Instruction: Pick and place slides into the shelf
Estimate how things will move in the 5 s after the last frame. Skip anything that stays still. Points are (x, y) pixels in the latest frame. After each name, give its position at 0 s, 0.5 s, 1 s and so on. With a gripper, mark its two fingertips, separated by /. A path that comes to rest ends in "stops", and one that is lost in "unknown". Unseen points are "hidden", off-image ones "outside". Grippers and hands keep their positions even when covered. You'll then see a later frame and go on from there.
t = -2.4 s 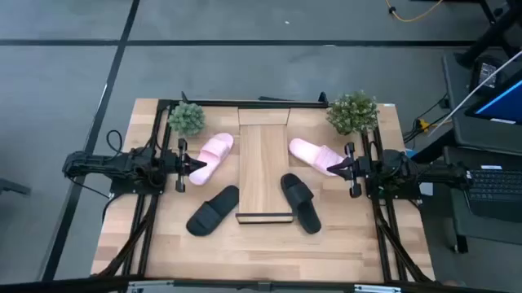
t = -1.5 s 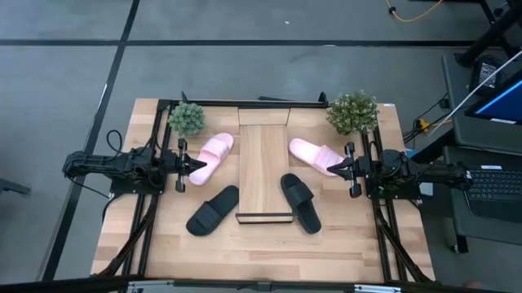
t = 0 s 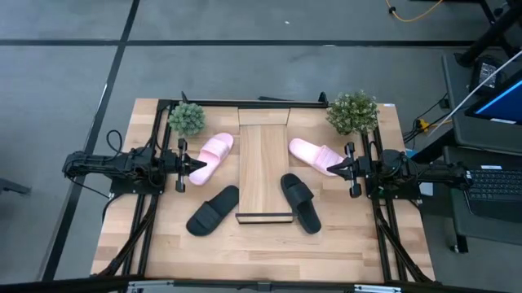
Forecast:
robot's left gripper: (207, 165)/(207, 165) (207, 165)/(207, 165) (207, 165)/(207, 165) (207, 165)/(207, 165) (207, 163)/(207, 163) (207, 163)/(207, 163) (207, 164)/(207, 164) (206, 174)/(206, 174) (213, 166)/(213, 166) (218, 163)/(218, 163) (219, 165)/(219, 165)

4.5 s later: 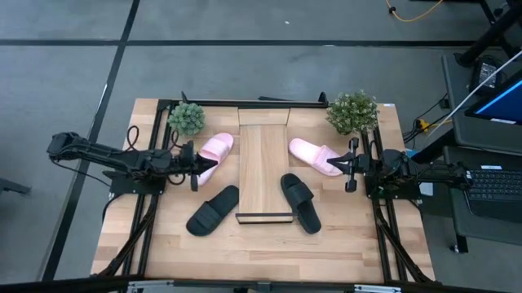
pink slide sandal: (211, 159) (211, 159) (211, 159) (211, 159) (211, 159) (211, 159) (211, 158) (211, 157) (210, 156) (212, 152) (217, 147)
robot's left gripper: (218, 163)/(218, 163) (219, 165)/(219, 165) (219, 166)/(219, 166) (218, 165)/(218, 165) (217, 162)/(220, 165) (216, 158)/(220, 161) (218, 158)/(223, 161) (220, 156)/(224, 159) (221, 155)/(222, 155) stops

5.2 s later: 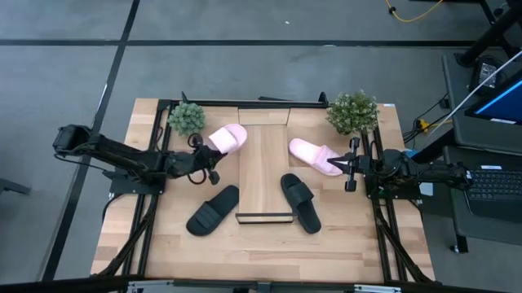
pink slide sandal: (220, 145) (233, 142) (246, 139) (259, 136) (261, 133) (266, 133) stops
robot's left gripper: (228, 153)/(228, 153) (236, 155)/(236, 155) (246, 151)/(246, 151) (262, 145)/(262, 145) (263, 143)/(263, 143) (270, 141)/(270, 142) stops

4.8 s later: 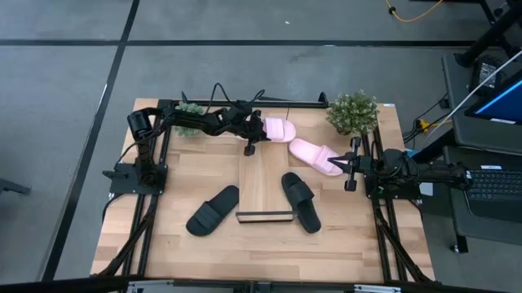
robot's left gripper: (270, 140)/(270, 140) (270, 139)/(270, 141) (271, 140)/(270, 141) (270, 138)/(270, 140) (271, 138)/(271, 140) (271, 137)/(271, 140) (271, 133)/(271, 140) (269, 132)/(269, 140) (262, 134)/(262, 142) (253, 125)/(254, 134) (232, 138)/(232, 138)

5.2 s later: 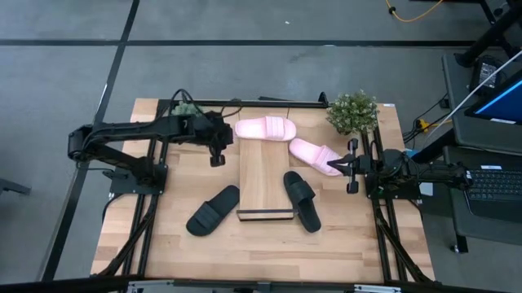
robot's left gripper: (232, 143)/(232, 143) (227, 148)/(227, 148) (223, 149)/(223, 149) stops
robot's right gripper: (328, 164)/(328, 163) (328, 165)/(328, 164) (333, 161)/(333, 161) (330, 159)/(330, 159) (334, 166)/(334, 166) (331, 173)/(331, 173) (328, 177)/(329, 176) (328, 177)/(333, 174) stops

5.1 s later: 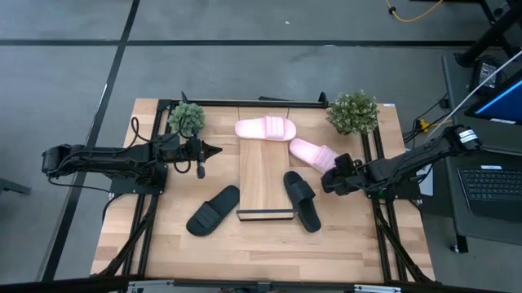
pink slide sandal: (317, 157) (317, 156) (316, 156) (317, 154) (319, 153) (319, 149) (318, 143) (317, 138) (306, 140) (292, 145) (278, 150)
robot's right gripper: (326, 173)/(332, 170) (324, 172)/(329, 170) (321, 171)/(327, 168) (321, 170)/(322, 170) (320, 170)/(321, 170) (323, 166)/(323, 166) (328, 162)/(328, 162) (323, 156)/(324, 156) (310, 160)/(310, 160) (302, 161)/(302, 161) (293, 162)/(293, 162)

